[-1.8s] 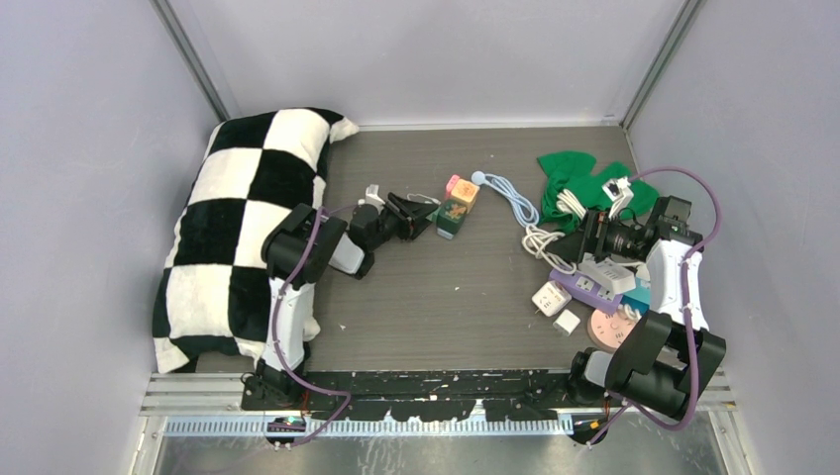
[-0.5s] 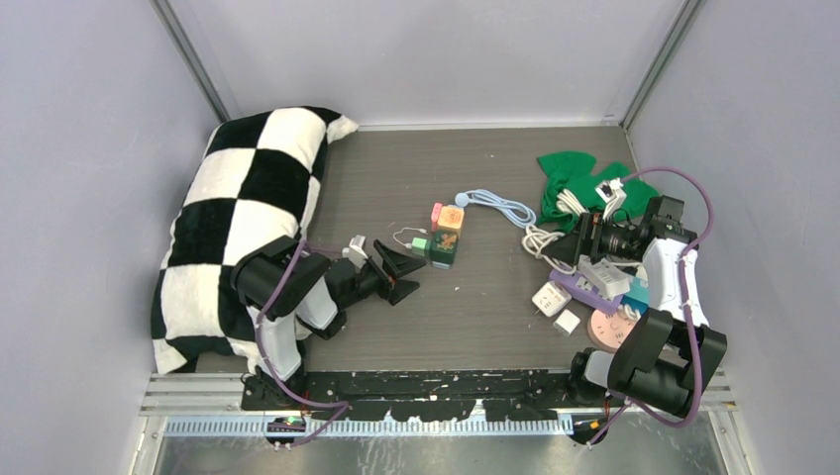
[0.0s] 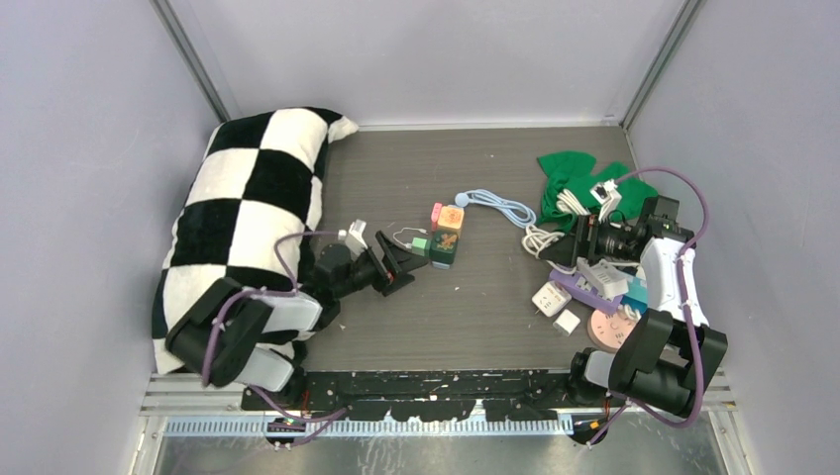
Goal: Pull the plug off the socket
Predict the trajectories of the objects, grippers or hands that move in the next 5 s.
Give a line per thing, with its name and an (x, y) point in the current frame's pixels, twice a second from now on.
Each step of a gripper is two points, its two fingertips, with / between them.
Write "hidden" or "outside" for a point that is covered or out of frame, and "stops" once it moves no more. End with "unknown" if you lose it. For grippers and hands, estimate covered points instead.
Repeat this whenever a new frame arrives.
pink plug: (437, 213) (437, 213) (437, 213) (437, 213) (437, 213) (437, 213) hidden hidden (438, 226) (432, 249) (436, 261)
power strip with orange and dark green cube sockets: (448, 234) (448, 234) (448, 234) (448, 234) (448, 234) (448, 234) (448, 234) (450, 237) (452, 244) (454, 258) (461, 265)
light green plug with short white cable: (420, 245) (420, 245) (420, 245) (420, 245) (420, 245) (420, 245) (421, 245) (424, 248) (431, 258) (444, 281) (457, 292)
robot's left gripper: (414, 277)/(426, 260) (383, 235)/(412, 240) (355, 245)/(387, 240) (346, 250)/(376, 240) (350, 253)/(379, 241) (350, 256)/(378, 244) (350, 256)/(378, 244) (351, 257)/(379, 245) (353, 256)/(380, 244) (361, 256)/(386, 244) (375, 262)/(398, 254)
robot's right gripper: (540, 253)/(556, 248) (525, 251)/(544, 240) (475, 241)/(501, 227) (440, 222)/(475, 223) (434, 221)/(470, 227) (428, 234)/(464, 237) (431, 239)/(464, 243) (437, 239)/(462, 242) (444, 248)/(468, 246) (450, 270)/(468, 257) (464, 276)/(477, 261)

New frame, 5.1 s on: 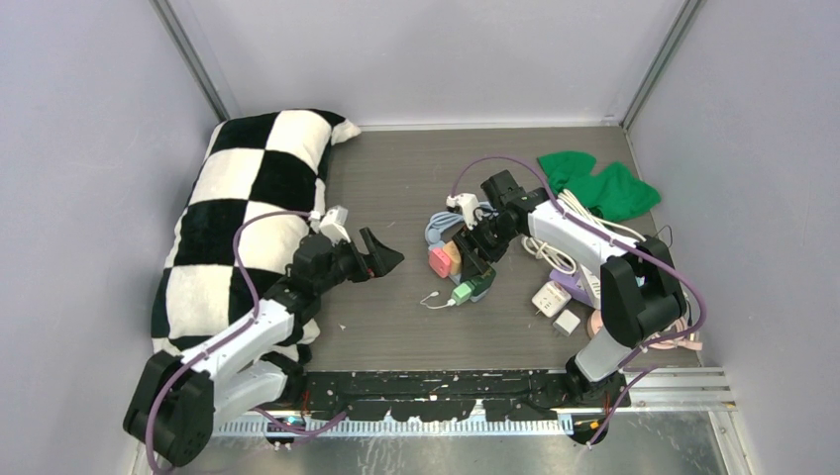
robot's left gripper: (378, 260)/(402, 256) (401, 250)/(423, 265) (417, 256)/(432, 279) (423, 257)/(435, 281) (434, 256)/(443, 284) (438, 258)/(446, 287) (435, 266)/(443, 292) (436, 278)/(445, 296) (435, 280)/(445, 292) (437, 282)/(443, 288) (438, 282)/(442, 286)
robot's right gripper: (464, 277)/(477, 262) (466, 280)/(479, 264) (463, 283)/(478, 264) (472, 272)/(486, 254) (472, 271)/(486, 254) (472, 271)/(486, 254) (472, 272)/(486, 255) (472, 271)/(486, 255) (463, 261)/(481, 249) (454, 264)/(474, 253) (443, 265)/(465, 252)

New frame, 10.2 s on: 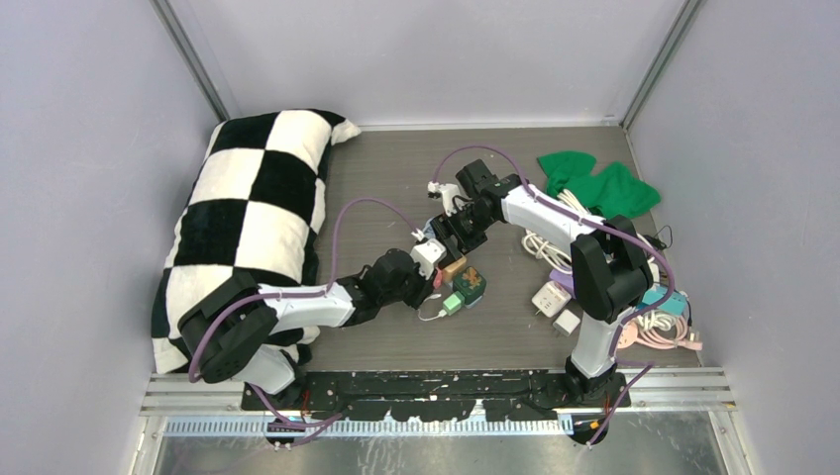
pink plug: (437, 277) (434, 278) (433, 279) (433, 279) (432, 279) (430, 280) (418, 277) (400, 270) (390, 240) (380, 211) (375, 203)
robot's left gripper: (428, 283)/(432, 287) (426, 284)/(430, 288) (425, 286)/(429, 290) (425, 286)/(429, 290) (424, 286)/(429, 290) (422, 288)/(426, 292) (412, 280)/(417, 284) (395, 278)/(401, 281) (392, 239)/(396, 240) (381, 217)/(386, 217) (369, 202)/(377, 200)
robot's right gripper: (443, 266)/(458, 256) (441, 267)/(457, 257) (440, 268)/(455, 258) (440, 268)/(455, 258) (440, 268)/(455, 258) (440, 269)/(455, 258) (440, 269)/(455, 258) (445, 266)/(465, 250) (493, 253)/(506, 235) (529, 257)/(546, 244) (559, 246)/(578, 242)

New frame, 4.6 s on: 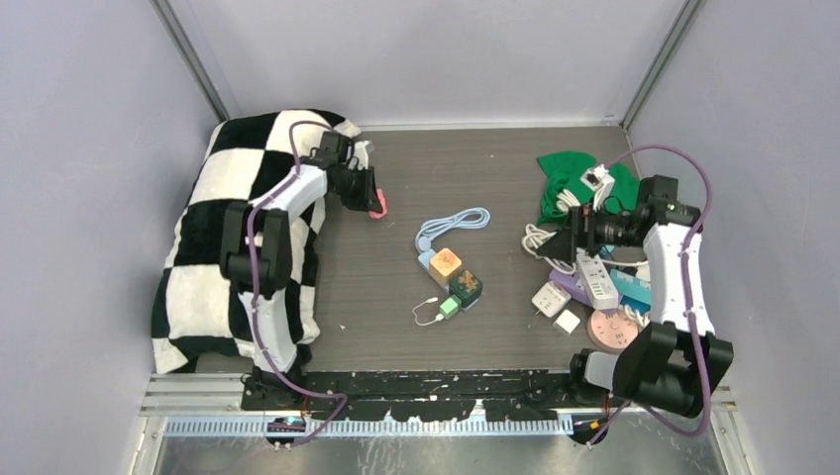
robot's left gripper: (377, 211)/(382, 211) (365, 204)/(380, 200) (341, 196)/(373, 189) (337, 247)/(368, 246) (342, 277)/(361, 272) (355, 281)/(373, 276) (386, 286)/(407, 295) (419, 301)/(443, 329) (432, 291)/(455, 319) (439, 291)/(458, 313) (441, 291)/(458, 309)
robot's right gripper: (538, 250)/(555, 240) (560, 246)/(579, 243) (553, 239)/(575, 236) (546, 243)/(572, 236) (539, 258)/(564, 250) (525, 270)/(549, 261) (502, 272)/(526, 258) (461, 274)/(485, 254) (454, 290)/(480, 270) stops

